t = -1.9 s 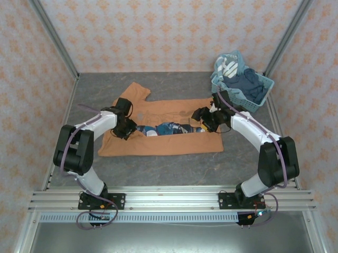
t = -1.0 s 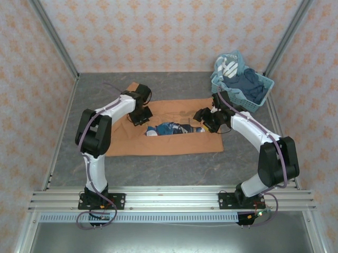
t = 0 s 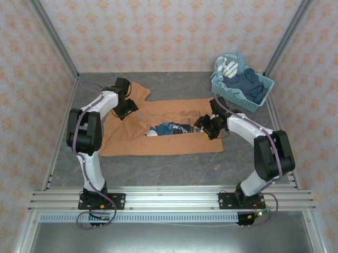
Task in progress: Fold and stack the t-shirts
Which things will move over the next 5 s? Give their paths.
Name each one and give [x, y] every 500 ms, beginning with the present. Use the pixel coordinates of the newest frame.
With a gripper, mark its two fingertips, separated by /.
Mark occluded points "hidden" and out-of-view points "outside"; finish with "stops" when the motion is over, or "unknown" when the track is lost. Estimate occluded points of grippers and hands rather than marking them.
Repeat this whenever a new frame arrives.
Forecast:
orange t-shirt: [161, 125] [161, 125] [162, 125] [162, 125] [162, 125] [162, 125] [162, 125] [161, 129] [159, 133] [158, 137] [160, 142]
robot's left gripper: [126, 116]/[134, 111] [127, 116]/[130, 115] [133, 112]/[139, 109] [145, 126]/[150, 125] [151, 125]/[154, 124] [152, 126]/[161, 125] [129, 133]/[137, 130] [113, 144]/[118, 141] [109, 154]/[113, 151] [105, 166]/[109, 162] [101, 161]/[108, 156]
robot's right gripper: [196, 127]/[204, 134] [204, 127]/[210, 134] [211, 133]/[215, 137] [212, 133]/[217, 138] [214, 132]/[218, 137] [215, 130]/[218, 133] [222, 130]/[222, 130] [218, 133]/[219, 134] [217, 148]/[218, 149] [215, 162]/[217, 164] [216, 161]/[221, 165]

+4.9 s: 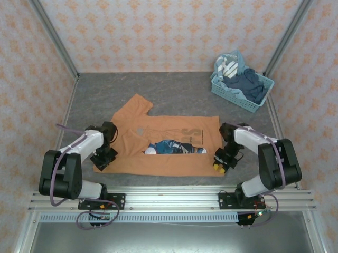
orange t-shirt: [160, 142] [160, 142] [160, 142] [160, 142] [160, 142] [160, 142] [160, 143] [160, 145] [161, 152] [161, 155] [161, 155]
robot's left gripper: [103, 168]/[107, 164] [114, 107]/[122, 102] [127, 90]/[136, 86] [132, 96]/[140, 94] [136, 98]/[136, 98] [137, 98]/[137, 98] [133, 100]/[133, 100] [122, 110]/[122, 110] [114, 138]/[114, 138] [108, 155]/[108, 155] [107, 160]/[107, 160]
robot's right gripper: [217, 170]/[220, 172] [211, 125]/[217, 129] [211, 107]/[218, 112] [212, 110]/[218, 115] [214, 109]/[220, 115] [215, 114]/[220, 118] [218, 116]/[218, 116] [218, 112]/[218, 112] [221, 128]/[221, 128] [223, 145]/[223, 145] [223, 152]/[223, 152]

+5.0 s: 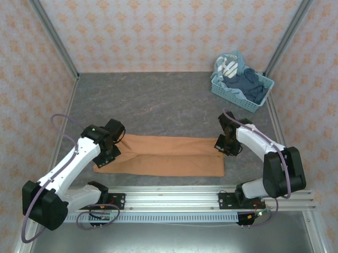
robot's left gripper: [107, 160]/[107, 160] [110, 164]/[110, 164] [122, 163]/[122, 163] [131, 161]/[131, 161] [128, 164]/[128, 164] [116, 159]/[116, 159] [108, 159]/[109, 158] [103, 158]/[111, 155] [106, 173]/[112, 168] [105, 180]/[110, 173] [109, 169]/[109, 169]
robot's right gripper: [223, 152]/[223, 152] [222, 153]/[228, 157] [216, 145]/[223, 149] [215, 143]/[222, 147] [214, 143]/[221, 147] [214, 143]/[221, 147] [213, 144]/[220, 147] [213, 144]/[220, 148] [211, 145]/[219, 148] stops

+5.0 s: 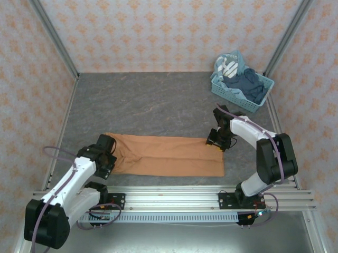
orange t-shirt: [161, 155] [161, 155] [161, 155] [161, 155] [161, 155] [161, 155] [160, 155] [161, 151] [170, 135] [172, 126] [171, 125]
robot's left gripper: [109, 169]/[109, 169] [127, 157]/[127, 157] [128, 160]/[128, 160] [109, 151]/[109, 151] [103, 165]/[103, 165] [102, 158]/[109, 152] [116, 160]/[122, 150] [118, 150]/[120, 148] [150, 95]/[152, 93] [159, 86]/[164, 80] [130, 83]/[139, 77]
robot's right gripper: [209, 145]/[217, 149] [209, 145]/[216, 148] [209, 145]/[216, 148] [208, 145]/[216, 148] [208, 145]/[216, 148] [209, 143]/[217, 147] [206, 142]/[213, 144] [210, 142]/[215, 144] [203, 158]/[208, 161] [184, 156]/[191, 161] [198, 140]/[205, 148]

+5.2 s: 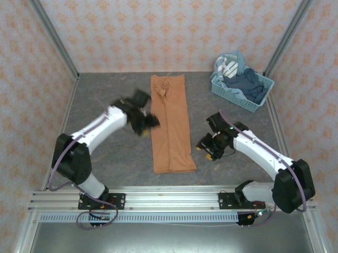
orange t-shirt: [171, 125] [171, 125] [171, 125] [171, 128] [171, 125] [171, 115] [171, 112] [171, 109] stops
robot's left gripper: [147, 130]/[156, 125] [154, 171]/[163, 166] [158, 171]/[158, 171] [157, 176]/[157, 176] [157, 158]/[157, 158] [156, 130]/[156, 130] [156, 118]/[156, 118] [152, 115]/[160, 110] [143, 136]/[149, 130] [146, 145]/[152, 139] [148, 141]/[154, 134]
robot's right gripper: [199, 149]/[206, 156] [191, 163]/[199, 167] [195, 168]/[196, 169] [192, 177]/[192, 177] [192, 160]/[192, 160] [191, 128]/[191, 128] [189, 116]/[189, 116] [186, 108]/[192, 113] [185, 126]/[194, 132] [184, 134]/[192, 139] [187, 134]/[187, 134]

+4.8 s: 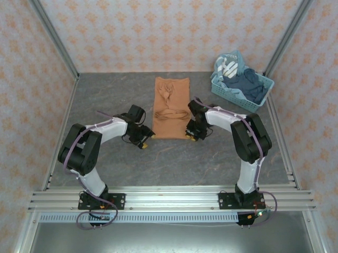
orange t-shirt: [172, 109] [170, 105] [170, 106] [171, 106] [171, 106] [172, 106] [172, 106] [172, 92] [173, 118] [174, 132] [176, 129]
robot's left gripper: [147, 144]/[153, 138] [147, 137]/[154, 130] [149, 134]/[152, 129] [144, 139]/[149, 133] [145, 138]/[148, 135] [151, 133]/[155, 127] [152, 131]/[152, 131] [153, 96]/[153, 96] [155, 131]/[155, 131] [157, 149]/[157, 149] [160, 115]/[160, 115]
robot's right gripper: [189, 137]/[191, 138] [186, 133]/[186, 133] [186, 135]/[186, 135] [186, 136]/[186, 136] [186, 137]/[186, 137] [186, 136]/[186, 136] [186, 136]/[186, 136] [189, 99]/[189, 99] [188, 132]/[188, 132] [194, 154]/[194, 154] [192, 116]/[192, 116]

